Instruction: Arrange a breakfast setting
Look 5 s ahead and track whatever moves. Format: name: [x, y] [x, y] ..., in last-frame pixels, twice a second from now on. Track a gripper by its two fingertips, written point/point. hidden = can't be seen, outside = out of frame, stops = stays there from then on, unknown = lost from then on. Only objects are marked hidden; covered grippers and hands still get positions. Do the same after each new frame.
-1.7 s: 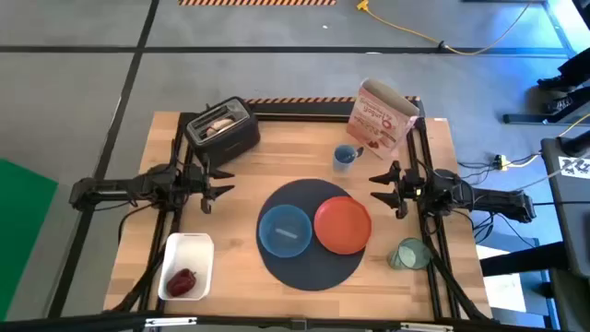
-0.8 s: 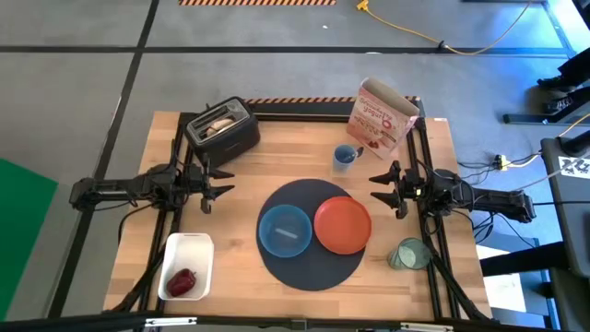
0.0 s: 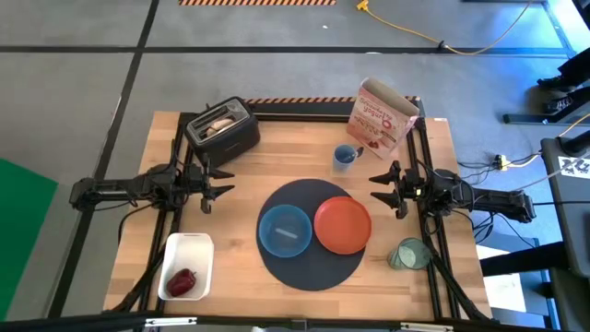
robot's left gripper: [235, 177]/[235, 186] [235, 176]/[235, 186] [234, 176]/[235, 185] [231, 162]/[234, 171] [233, 171]/[235, 181] [224, 150]/[229, 159] [221, 151]/[225, 160] [223, 160]/[226, 169] [221, 156]/[225, 164] [222, 159]/[225, 167] [224, 164]/[227, 172]
robot's right gripper: [370, 193]/[369, 181] [370, 193]/[369, 181] [371, 190]/[369, 179] [375, 165]/[379, 156] [377, 159]/[384, 151] [379, 155]/[388, 147] [373, 160]/[381, 150] [388, 150]/[400, 143] [387, 153]/[399, 142] [390, 151]/[406, 143] [393, 148]/[409, 141]

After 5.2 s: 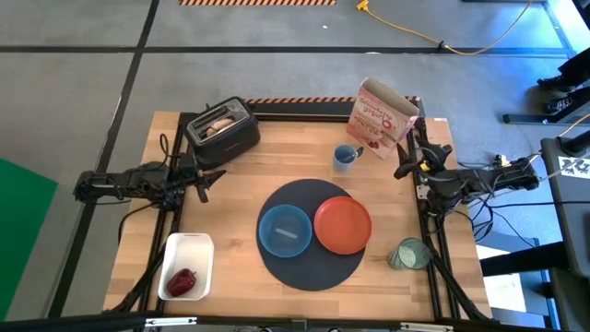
pink strawberry yogurt cereal bag: [382, 118] [382, 118] [381, 118] [381, 117] [381, 117] [379, 117] [383, 117] [374, 110] [366, 120] [357, 130] [348, 140]
robot's left gripper: [224, 163]/[227, 171] [228, 166]/[231, 173] [226, 159]/[229, 168] [230, 161]/[233, 170] [237, 163]/[239, 172] [241, 158]/[245, 167] [251, 151]/[256, 164] [266, 142]/[272, 160] [300, 128]/[304, 149] [314, 135]/[314, 158] [314, 137]/[314, 159]
robot's right gripper: [397, 144]/[414, 136] [402, 139]/[421, 131] [403, 131]/[423, 125] [396, 125]/[414, 120] [394, 124]/[407, 119] [390, 126]/[395, 123] [396, 113]/[397, 111] [396, 109]/[396, 109] [396, 132]/[396, 132] [387, 136]/[387, 136] [370, 134]/[370, 134]

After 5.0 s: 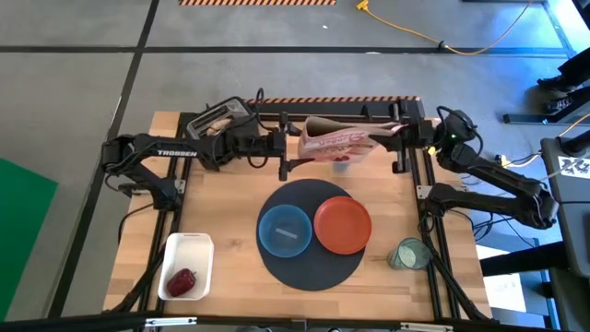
pink strawberry yogurt cereal bag: [348, 140] [347, 141] [346, 143] [339, 141] [331, 138] [323, 136] [289, 154] [269, 175] [259, 185] [251, 188] [244, 191]
robot's left gripper: [314, 137]/[314, 159] [314, 140]/[314, 157] [314, 142]/[314, 153] [313, 141]/[314, 150] [305, 138]/[306, 145] [290, 139]/[291, 146] [254, 151]/[254, 158] [242, 164]/[242, 171] [227, 169]/[225, 176] [225, 173]/[222, 179] [229, 177]/[225, 182]
robot's right gripper: [370, 134]/[370, 134] [371, 136]/[371, 136] [369, 137]/[369, 137] [367, 139]/[366, 125] [374, 138]/[373, 120] [395, 140]/[395, 121] [380, 138]/[382, 122] [373, 141]/[375, 126] stops

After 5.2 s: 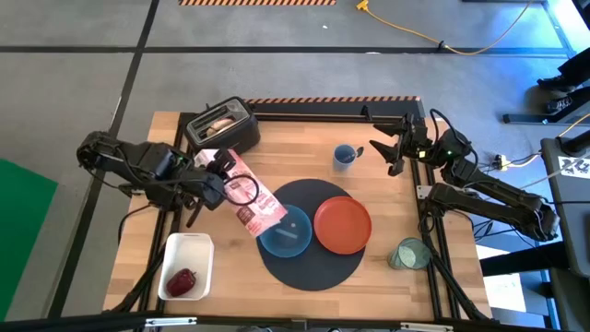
pink strawberry yogurt cereal bag: [241, 192] [242, 193] [247, 194] [250, 193] [253, 194] [254, 196] stops
beige cereal pieces: hidden [292, 226] [288, 233] stops
robot's left gripper: [229, 177]/[224, 182] [233, 180]/[228, 183] [238, 179]/[233, 181] [240, 179]/[235, 181] [246, 181]/[240, 182] stops

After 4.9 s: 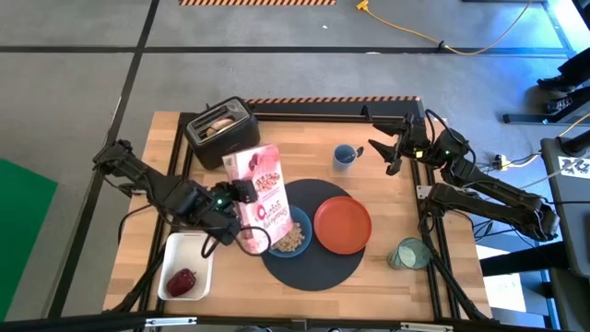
pink strawberry yogurt cereal bag: [258, 198] [255, 195] [255, 188] [260, 178] [280, 157] [300, 135] [314, 124] [318, 126] [320, 122] [324, 119] [348, 113]
robot's left gripper: [249, 181]/[244, 182] [246, 178]/[241, 180] [242, 169]/[237, 173] [237, 160]/[234, 166] [253, 137]/[253, 145] [278, 128]/[278, 135] [284, 133]/[284, 139] [288, 133]/[289, 139] [288, 128]/[289, 133] [287, 121]/[289, 132] [276, 116]/[280, 131]
robot's right gripper: [369, 139]/[373, 126] [369, 140]/[373, 126] [369, 140]/[373, 127] [370, 143]/[373, 129] [369, 155]/[368, 136] [370, 150]/[369, 128] [353, 135]/[351, 114] [343, 129]/[340, 109] [338, 125]/[337, 115] [337, 122]/[336, 117] [360, 109]/[360, 105]

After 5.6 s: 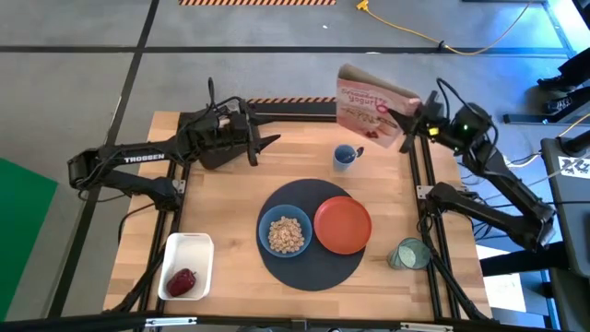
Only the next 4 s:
pink strawberry yogurt cereal bag: [376, 105] [381, 113] [383, 120] [385, 123] [388, 123] [391, 122] stops
robot's right gripper: [389, 109]/[391, 106] [392, 118]/[394, 115] [391, 127]/[393, 125] [393, 133]/[396, 131] [399, 131]/[402, 130] [401, 133]/[407, 131] [402, 127]/[418, 122] [411, 117]/[427, 111] [410, 107]/[426, 98]

